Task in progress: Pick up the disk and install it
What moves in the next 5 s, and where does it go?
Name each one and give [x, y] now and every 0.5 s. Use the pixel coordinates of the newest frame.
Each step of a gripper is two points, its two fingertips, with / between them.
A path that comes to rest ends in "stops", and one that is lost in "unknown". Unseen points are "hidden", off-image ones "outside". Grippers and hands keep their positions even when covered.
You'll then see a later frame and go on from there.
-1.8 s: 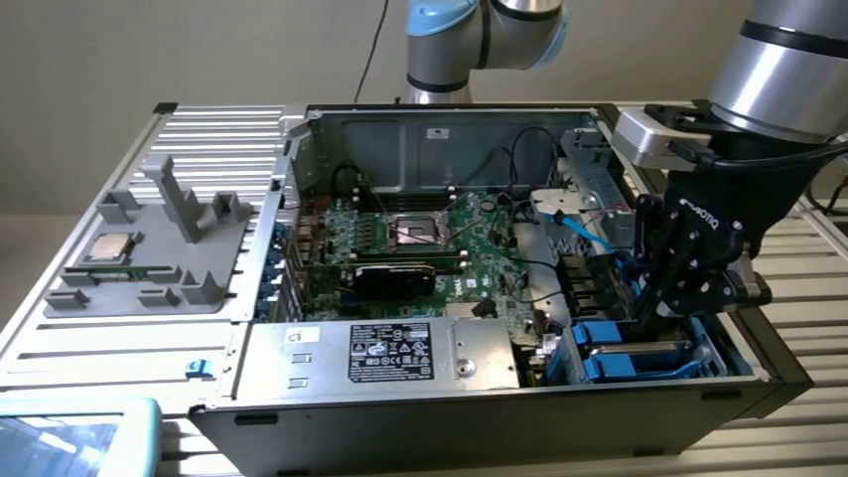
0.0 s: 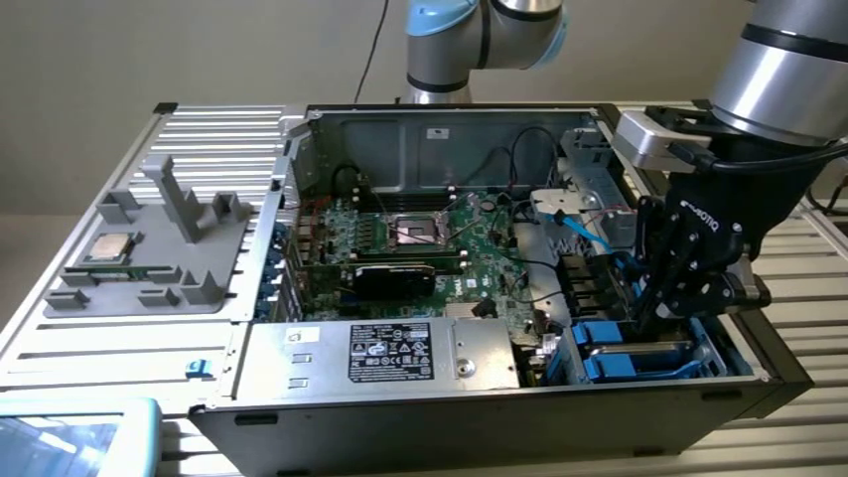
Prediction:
gripper: [647, 320]/[651, 326] [648, 320]/[652, 326] [646, 320]/[650, 326] [647, 321]/[651, 327] [647, 321]/[651, 327] [647, 321]/[651, 327] [647, 320]/[652, 328] [646, 315]/[655, 329] [652, 308]/[661, 322] [662, 296]/[673, 310] [673, 286]/[685, 300]

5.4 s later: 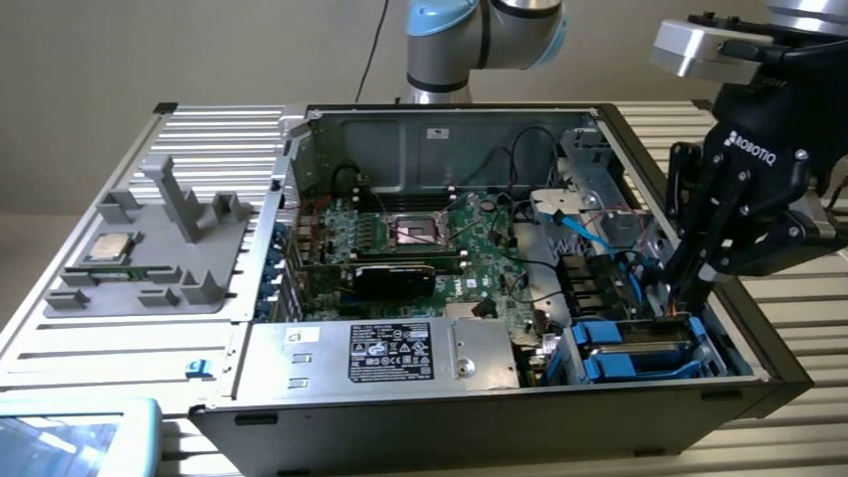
gripper: [679, 282]/[690, 296] [681, 278]/[693, 291] [690, 273]/[703, 285] [694, 267]/[707, 278] [687, 258]/[700, 269] [686, 258]/[699, 268] [686, 258]/[699, 268] [684, 257]/[697, 268] [677, 257]/[690, 268] [669, 257]/[681, 268] [661, 255]/[672, 266]

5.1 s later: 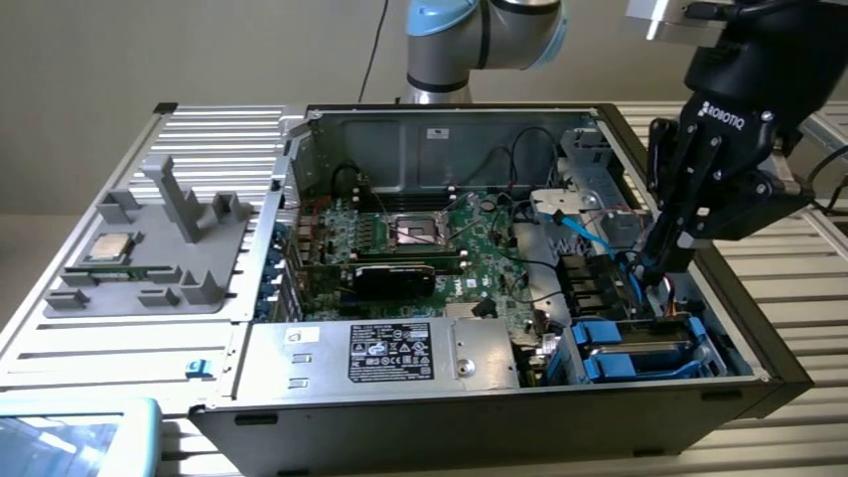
gripper: [659, 255]/[670, 267] [653, 256]/[663, 267] [647, 259]/[657, 271] [643, 259]/[652, 271] [641, 260]/[650, 272] [641, 261]/[650, 273] [639, 261]/[648, 273] [640, 264]/[648, 277] stops

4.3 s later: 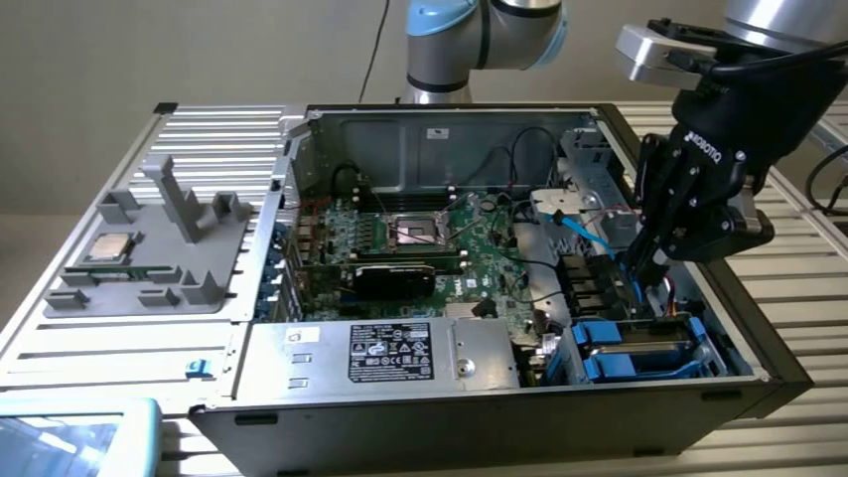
gripper: [639, 264]/[646, 277] [641, 268]/[644, 273] [641, 268]/[644, 273] [641, 268]/[644, 273] [641, 268]/[644, 273] [639, 268]/[642, 273] [636, 273]/[639, 278] [639, 282]/[642, 287] [637, 287]/[640, 292] [637, 292]/[639, 298] [638, 295]/[640, 301]

